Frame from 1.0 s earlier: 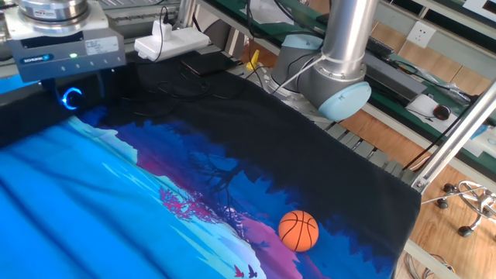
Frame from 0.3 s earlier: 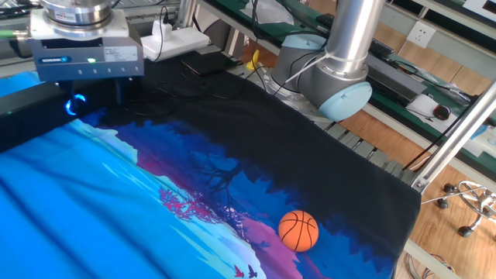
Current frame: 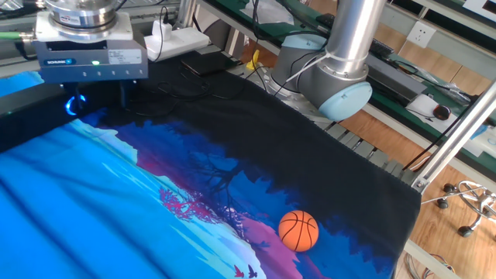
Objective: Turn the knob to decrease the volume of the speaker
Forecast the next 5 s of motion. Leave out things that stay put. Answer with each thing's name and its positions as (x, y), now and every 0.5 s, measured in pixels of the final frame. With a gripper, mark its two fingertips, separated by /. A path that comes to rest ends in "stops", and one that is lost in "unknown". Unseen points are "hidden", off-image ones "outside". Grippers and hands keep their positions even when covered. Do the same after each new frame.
robot gripper: (79, 111)/(124, 107) (83, 112)/(127, 109) (82, 110)/(126, 107) (77, 108)/(122, 105) (83, 108)/(115, 107) (81, 107)/(111, 107) (66, 105)/(109, 110) (68, 107)/(103, 113) (72, 109)/(101, 114) (75, 108)/(104, 114) (79, 107)/(107, 113)

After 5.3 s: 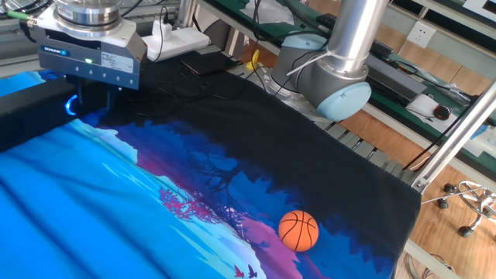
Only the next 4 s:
robot gripper: (81, 107)/(109, 113) (80, 107)/(108, 114) (79, 108)/(106, 116) (78, 109)/(104, 118) (72, 114)/(100, 124) (67, 111)/(97, 122) (83, 100)/(107, 111) (98, 100)/(115, 113) (102, 105)/(115, 119)

